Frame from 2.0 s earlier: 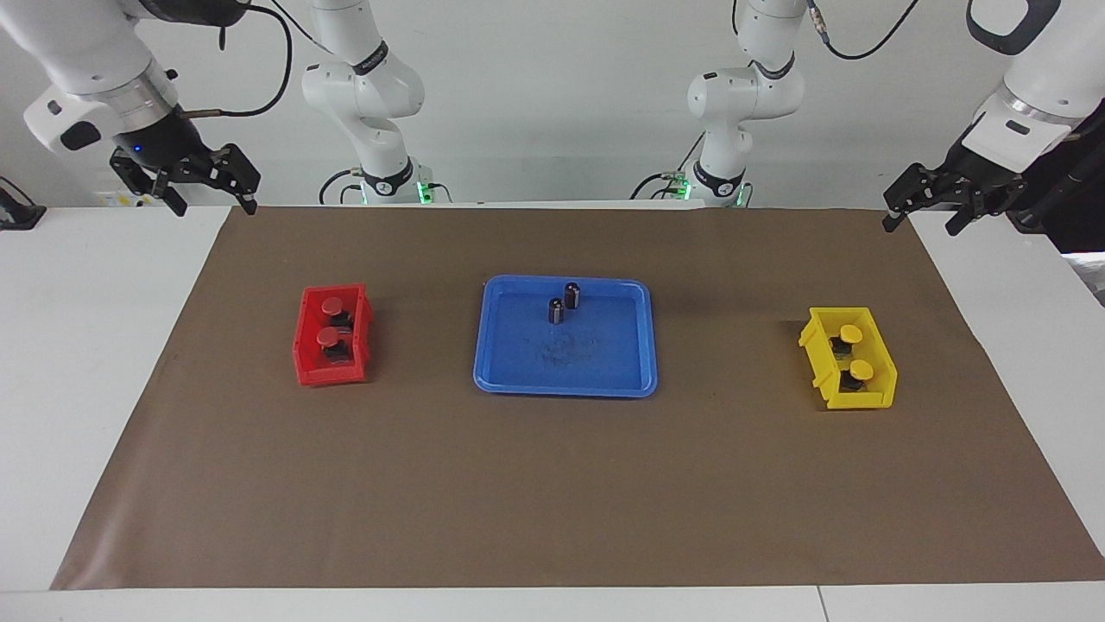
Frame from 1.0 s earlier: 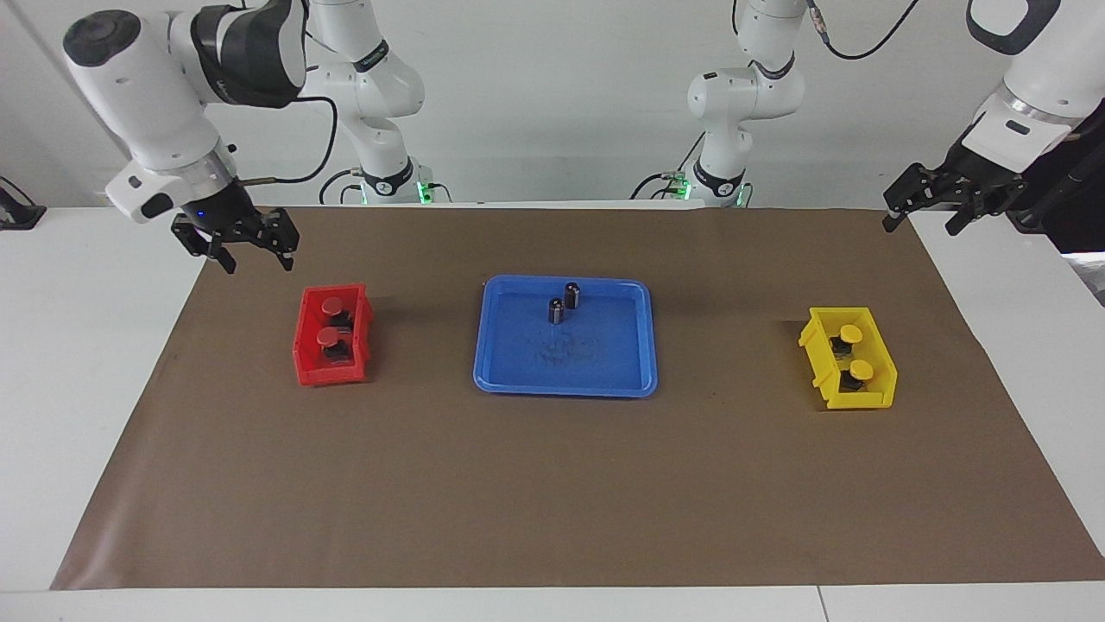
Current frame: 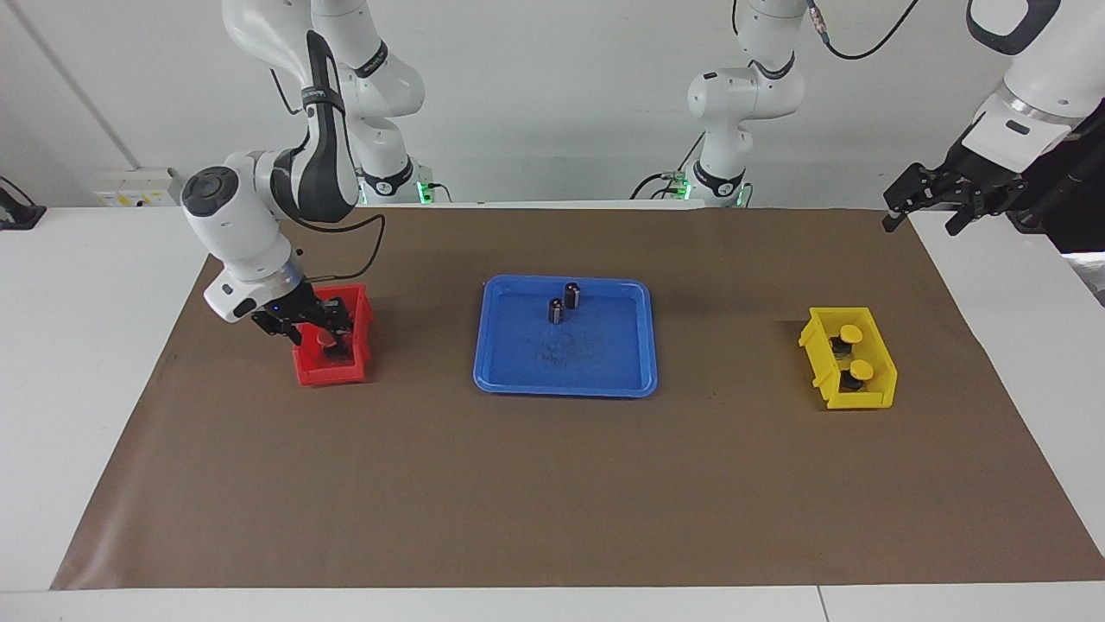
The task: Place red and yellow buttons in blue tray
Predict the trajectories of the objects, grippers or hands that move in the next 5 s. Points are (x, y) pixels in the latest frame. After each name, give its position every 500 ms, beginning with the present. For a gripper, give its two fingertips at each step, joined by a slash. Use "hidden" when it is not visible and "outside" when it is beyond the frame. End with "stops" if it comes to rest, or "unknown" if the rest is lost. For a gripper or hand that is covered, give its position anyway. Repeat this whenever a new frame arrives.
red button: (333, 344) (333, 344) (333, 344) (332, 344) (322, 333) (355, 322) (469, 333) (538, 341) (555, 346) stops
robot's left gripper: (893, 227)/(951, 229) (893, 227)/(951, 229) (893, 227)/(951, 229) (893, 227)/(951, 229) (893, 227)/(951, 229) (889, 227)/(948, 230) (905, 243)/(963, 244) (880, 309)/(930, 309) (871, 359)/(906, 359) (852, 374)/(885, 374) (853, 376)/(874, 376)
robot's right gripper: (299, 342)/(338, 340) (307, 342)/(341, 340) (312, 342)/(343, 340) (317, 342)/(338, 341) (306, 331)/(329, 329) (330, 316)/(355, 315) (479, 331)/(503, 332) (538, 343)/(559, 344) (537, 346)/(569, 348) (426, 331)/(480, 336) (298, 299)/(350, 297)

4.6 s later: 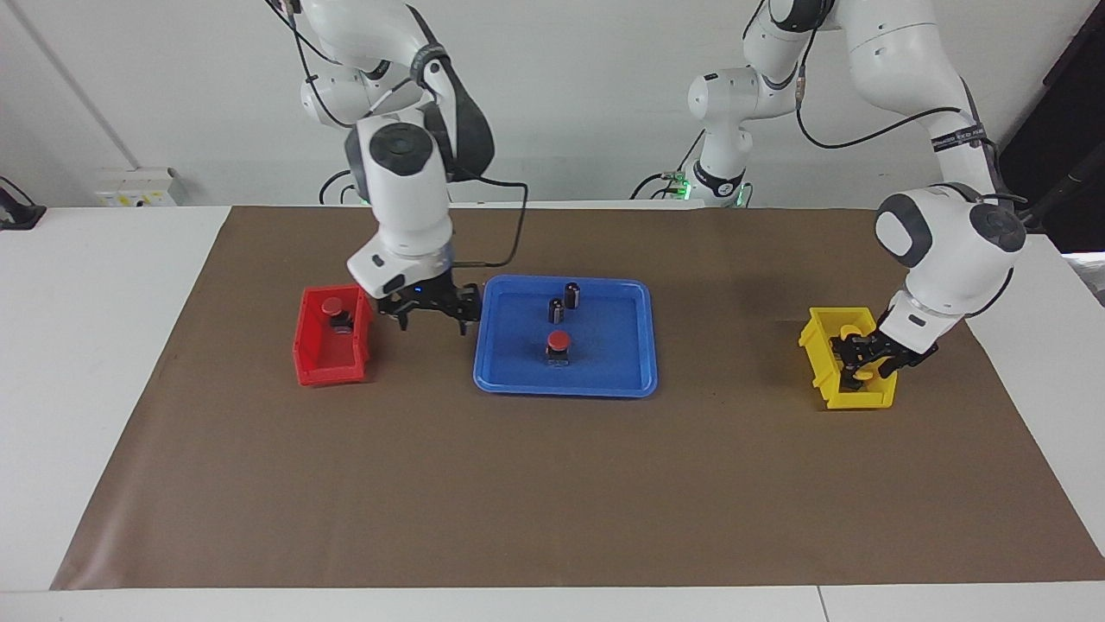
red button: (337, 314) (337, 314) (337, 314) (337, 314) (337, 314) (337, 314) (331, 311) (321, 303) (373, 307) (508, 337) (510, 347)
yellow button: (856, 375) (856, 375) (893, 355) (694, 347) (610, 342) (602, 345) stops
robot's left gripper: (850, 375)/(883, 375) (854, 376)/(875, 376) (891, 348)/(917, 349) (674, 345)/(697, 345) (599, 339)/(620, 340) (594, 345)/(618, 345) (614, 327)/(663, 325) (815, 310)/(868, 310) (866, 330)/(910, 330) (851, 341)/(884, 339) (844, 338)/(875, 336)
robot's right gripper: (403, 327)/(457, 331) (295, 299)/(346, 297) (308, 310)/(347, 306) (313, 314)/(347, 311) (313, 315)/(342, 312) (316, 314)/(345, 311) (322, 315)/(342, 313) (297, 301)/(319, 298) (365, 307)/(390, 305) (494, 339)/(516, 340) (498, 346)/(519, 348)

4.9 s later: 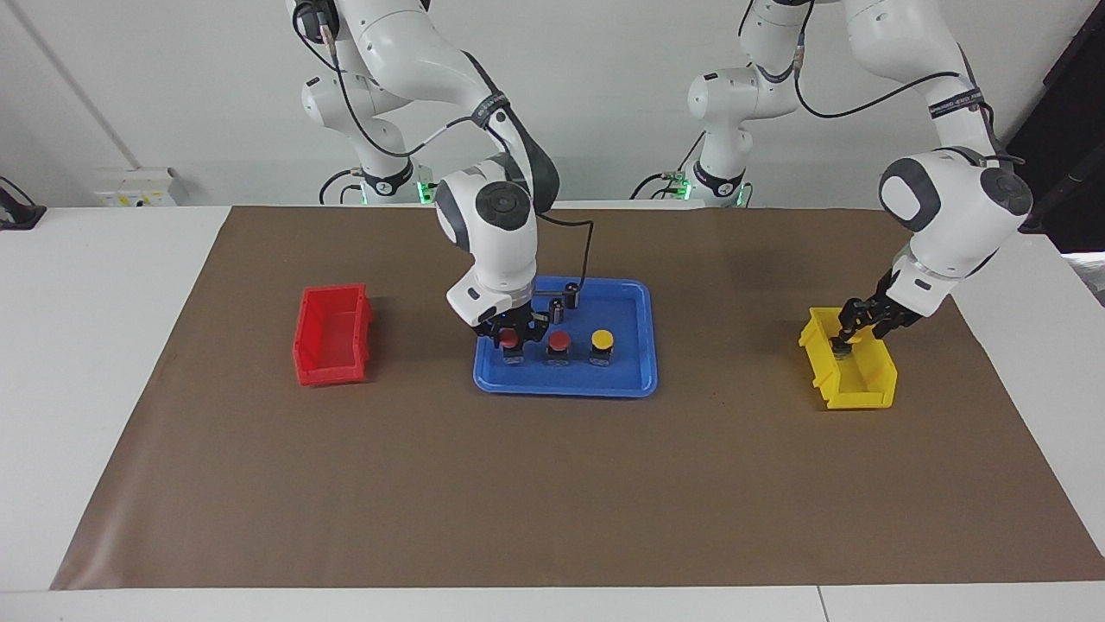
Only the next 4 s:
yellow button: (846, 340) (846, 340) (874, 329) (730, 333) (656, 337) (644, 340) (637, 347) stops
robot's left gripper: (847, 338)/(878, 336) (840, 340)/(869, 338) (876, 324)/(898, 324) (724, 330)/(746, 330) (647, 335)/(668, 336) (638, 339)/(659, 340) (630, 346)/(650, 347) (631, 336)/(678, 338) (761, 283)/(816, 283)
robot's right gripper: (498, 346)/(519, 348) (489, 345)/(521, 349) (408, 325)/(463, 333) (279, 253)/(343, 260) (203, 218)/(268, 222) (195, 215)/(260, 218) stops

